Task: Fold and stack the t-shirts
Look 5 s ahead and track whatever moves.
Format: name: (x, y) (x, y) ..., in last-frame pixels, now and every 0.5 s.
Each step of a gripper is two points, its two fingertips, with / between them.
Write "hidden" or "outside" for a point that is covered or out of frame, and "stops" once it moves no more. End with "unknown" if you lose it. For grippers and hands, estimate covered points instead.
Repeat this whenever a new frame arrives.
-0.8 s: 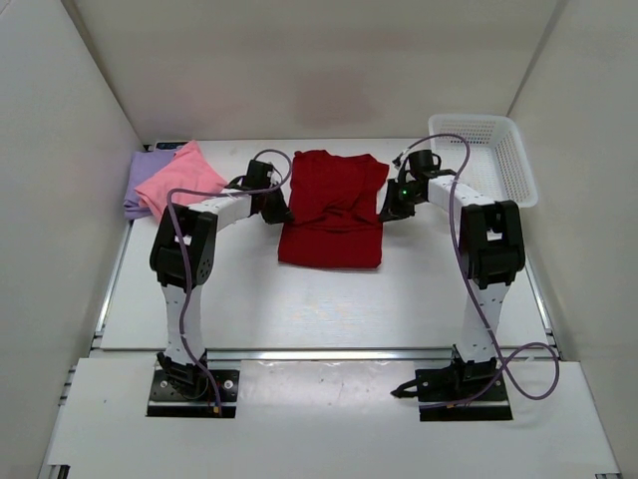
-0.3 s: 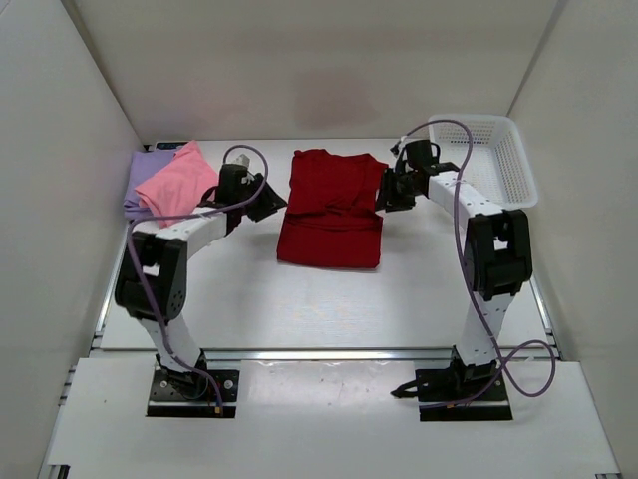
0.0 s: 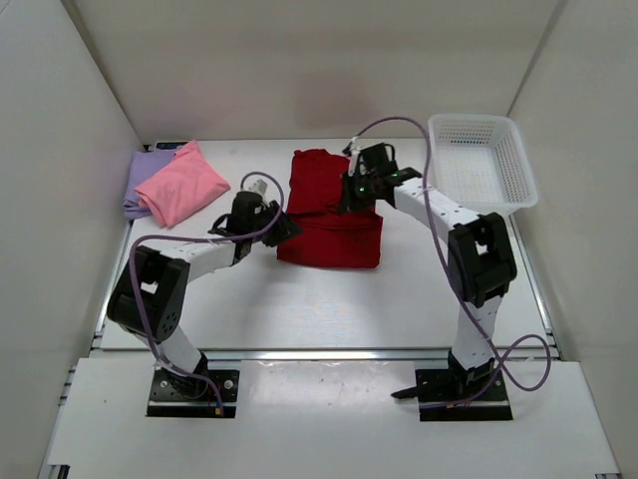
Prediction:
robot's left gripper: (295, 233)/(301, 229) (293, 257)/(299, 253) (293, 256)/(298, 252) (284, 249)/(290, 245) (272, 259)/(282, 252) (280, 260)/(291, 252) (287, 257)/(293, 253) (289, 256)/(290, 255) (284, 267)/(285, 267) (268, 265)/(269, 264) (284, 193)/(285, 193)
robot's right gripper: (338, 211)/(338, 211) (328, 233)/(328, 233) (338, 189)/(338, 189) (328, 214)/(328, 214) (344, 213)/(347, 215) (379, 258)/(386, 263) (380, 258)/(387, 264) (375, 259)/(377, 261) (374, 277)/(374, 277) (374, 277)/(374, 277) (371, 183)/(371, 183)

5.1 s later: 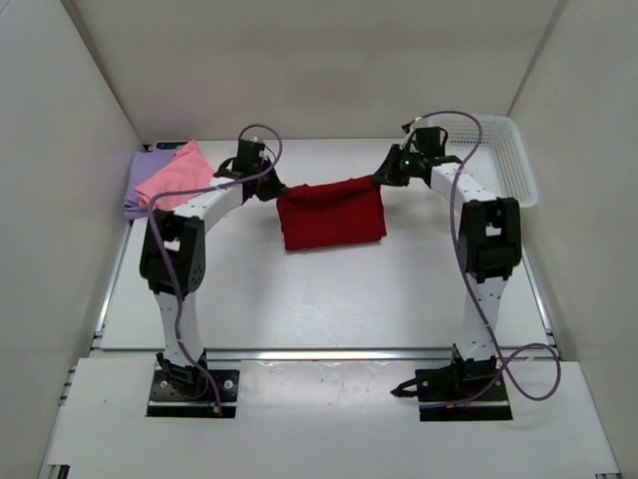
red t-shirt: (332, 214) (325, 209) (326, 211) (324, 211) (324, 211) (324, 211) (326, 210) (329, 207) (271, 199) (213, 190) (171, 184)
robot's left gripper: (285, 191)/(286, 190) (259, 189)/(270, 180) (306, 225)/(314, 220) (292, 218)/(301, 211) (280, 200)/(287, 193) (264, 194)/(279, 178) (265, 220)/(284, 209) (309, 203)/(309, 203) (215, 143)/(216, 142) (164, 206)/(178, 180) (240, 207)/(265, 193)
robot's right gripper: (370, 180)/(370, 180) (362, 159)/(367, 161) (344, 178)/(344, 178) (356, 177)/(357, 177) (352, 205)/(352, 205) (360, 219)/(362, 220) (363, 172)/(369, 174) (369, 172)/(374, 175) (372, 170)/(376, 173) (367, 169)/(372, 172) (348, 174)/(367, 180)

